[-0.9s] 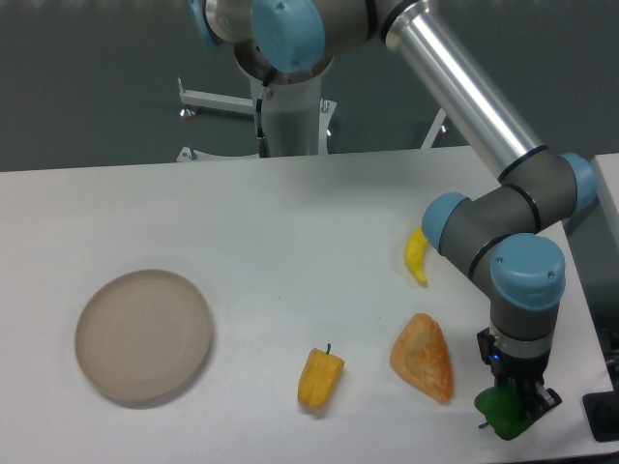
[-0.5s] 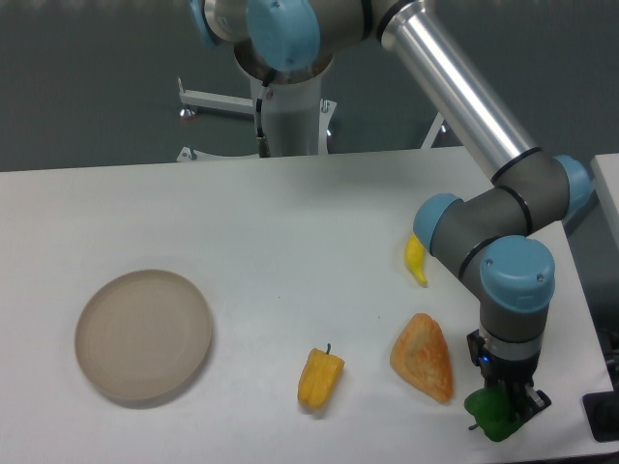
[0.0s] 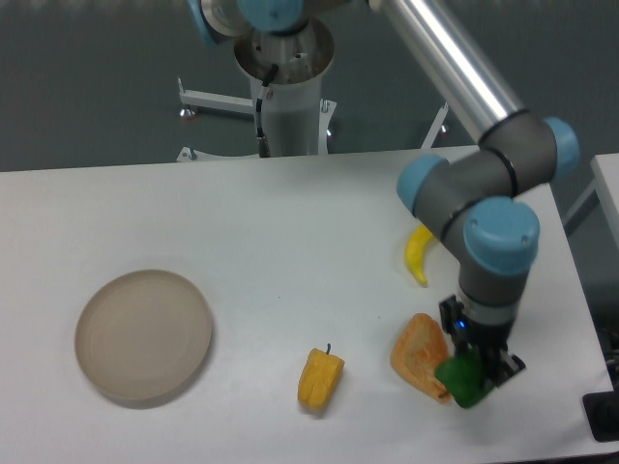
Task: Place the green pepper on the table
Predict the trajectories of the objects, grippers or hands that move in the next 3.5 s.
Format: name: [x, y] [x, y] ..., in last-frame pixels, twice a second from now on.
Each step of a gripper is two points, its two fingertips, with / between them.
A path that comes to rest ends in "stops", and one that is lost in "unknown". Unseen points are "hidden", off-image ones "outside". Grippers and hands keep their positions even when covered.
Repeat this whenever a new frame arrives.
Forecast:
green pepper: [463, 378] [406, 311] [354, 265] [317, 264] [301, 272] stops
gripper: [477, 376]/[467, 364] [425, 301]/[414, 290] [367, 258]/[357, 248] [324, 262]/[313, 254] [313, 271]/[302, 262] [311, 275]/[301, 265] [339, 286]/[302, 254] [373, 290]/[331, 259]

